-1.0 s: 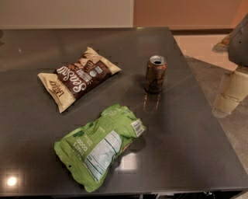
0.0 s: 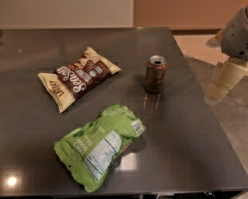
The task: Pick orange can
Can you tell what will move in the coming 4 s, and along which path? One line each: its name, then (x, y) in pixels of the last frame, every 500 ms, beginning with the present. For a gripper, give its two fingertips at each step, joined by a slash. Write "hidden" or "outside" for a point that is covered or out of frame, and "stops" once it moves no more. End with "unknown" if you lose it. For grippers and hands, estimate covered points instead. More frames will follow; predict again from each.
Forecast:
orange soda can: (156, 74) (156, 74) (156, 74) (156, 74) (156, 74) (155, 75) (155, 73) (158, 67) (160, 60)
robot gripper: (210, 102)/(208, 44) (195, 94)/(195, 42) (181, 89)/(184, 43) (168, 89)/(172, 46) (160, 88)/(164, 49) (154, 80)/(157, 58) (153, 76)/(155, 60) (156, 70)/(158, 53) (158, 63)/(160, 44)

